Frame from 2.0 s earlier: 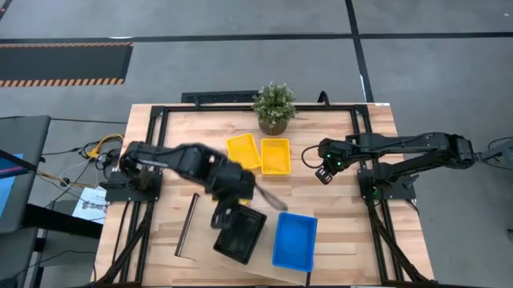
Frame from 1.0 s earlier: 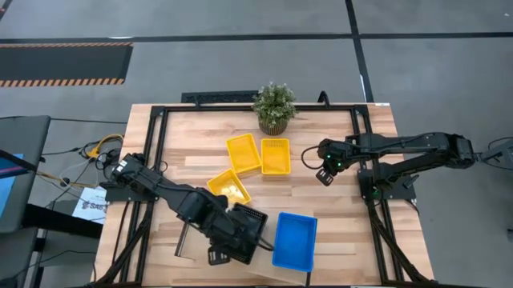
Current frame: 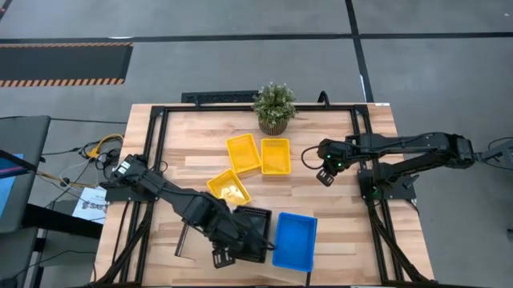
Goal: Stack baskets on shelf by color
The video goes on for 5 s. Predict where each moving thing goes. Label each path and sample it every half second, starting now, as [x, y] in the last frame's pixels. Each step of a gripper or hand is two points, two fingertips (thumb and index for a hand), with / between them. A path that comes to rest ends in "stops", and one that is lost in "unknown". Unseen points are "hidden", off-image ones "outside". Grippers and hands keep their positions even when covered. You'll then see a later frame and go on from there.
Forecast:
yellow basket: [228, 189] [228, 189] [228, 189] [228, 189] [228, 189] [228, 189] [228, 189] [227, 187] [223, 180] [224, 161] [213, 186]
robot's left gripper: [228, 240]/[228, 240] [223, 216]/[223, 216] [239, 207]/[239, 207] [235, 186]/[235, 186] [220, 147]/[224, 153] [220, 164]/[228, 173] [218, 166]/[226, 176] [218, 170]/[220, 173] [214, 164]/[214, 164] [215, 143]/[215, 143] [219, 162]/[219, 162]

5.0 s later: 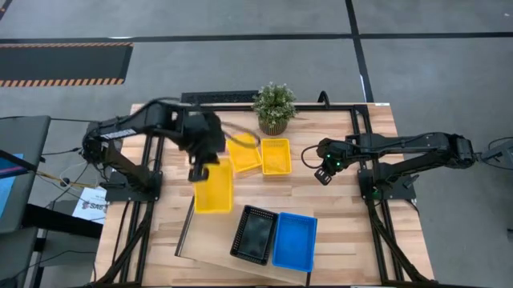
yellow basket: [213, 186] [208, 225] [212, 230] stops
yellow basket: [276, 156] [276, 156] [276, 156] [276, 156] [276, 156] [276, 156] [276, 156] [276, 156] [276, 156] [276, 156] [288, 155]
robot's left gripper: [219, 162]/[219, 162] [220, 201]/[220, 201] [224, 208]/[224, 208] [224, 206]/[223, 209] [224, 188]/[223, 195] [237, 137]/[241, 148] [227, 134]/[237, 143] [229, 130]/[239, 137] [233, 129]/[240, 139] [233, 134]/[238, 145] [235, 141]/[235, 142]

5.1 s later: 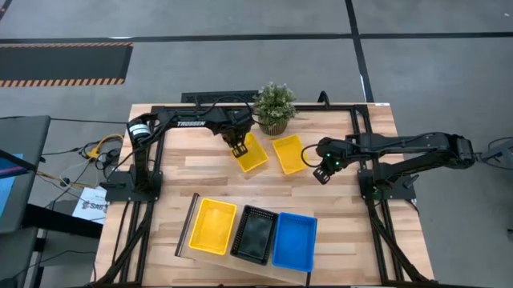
yellow basket: [248, 152] [248, 146] [247, 139] [240, 153] [226, 197] [213, 232] [205, 225] [209, 223] [214, 222] [218, 226] [217, 227]
human hand: outside outside outside outside outside outside [491, 43]/[483, 48] [357, 38]/[355, 45] outside outside outside
robot's left gripper: [235, 141]/[236, 142] [237, 141]/[237, 141] [240, 126]/[240, 126] [239, 133]/[239, 133] [227, 196]/[227, 196] [217, 205]/[217, 205] [209, 199]/[209, 199] [215, 196]/[215, 196] [217, 196]/[217, 196] [220, 201]/[220, 201] [220, 201]/[219, 203]

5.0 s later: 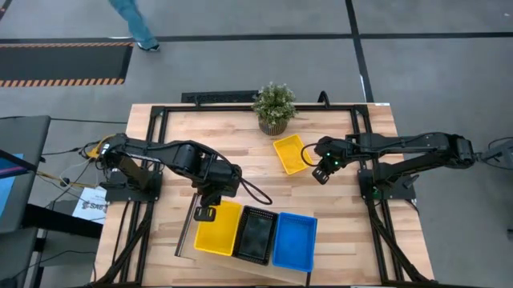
yellow basket: [293, 154] [293, 154] [293, 154] [269, 166] [252, 174] [252, 174] [252, 174] [255, 175] [254, 159] [242, 150] [230, 183]
robot's left gripper: [220, 201]/[219, 203] [222, 193]/[220, 203] [233, 145]/[235, 156] [228, 134]/[231, 145] [232, 135]/[237, 144] [239, 151]/[243, 158] [240, 158]/[244, 164] [244, 164]/[244, 164] [244, 141]/[244, 141] [236, 130]/[236, 130] [221, 180]/[221, 180]
robot's right gripper: [317, 169]/[317, 168] [317, 169]/[318, 168] [316, 150]/[317, 150] [277, 161]/[277, 161] [286, 157]/[286, 157] [307, 157]/[308, 156] [307, 157]/[308, 156] [309, 157]/[309, 157] [313, 159]/[313, 158] stops

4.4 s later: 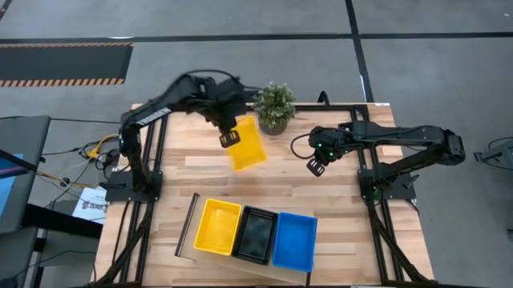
yellow basket: [217, 227] [217, 227] [217, 227] [214, 231] [211, 232] [210, 231] stops
yellow basket: [217, 227] [217, 227] [217, 227] [214, 231] [211, 232] [210, 231] stops
yellow basket: [244, 143] [232, 176] [220, 209] [208, 234] stops
robot's left gripper: [234, 126]/[234, 126] [223, 167]/[223, 167] [215, 198]/[215, 198] [215, 207]/[215, 207] [217, 206]/[216, 207] [224, 201]/[219, 208] [223, 201]/[223, 202] [224, 197]/[224, 197] [219, 140]/[219, 140] [204, 145]/[204, 145] [203, 153]/[203, 153]
robot's right gripper: [315, 159]/[316, 159] [316, 160]/[316, 159] [316, 159]/[316, 159] [316, 159]/[316, 159] [316, 159]/[316, 159] [316, 160]/[316, 159] [316, 160]/[317, 159] [316, 160]/[316, 159] [315, 135]/[316, 134] [346, 122]/[347, 121] [347, 139]/[347, 138]

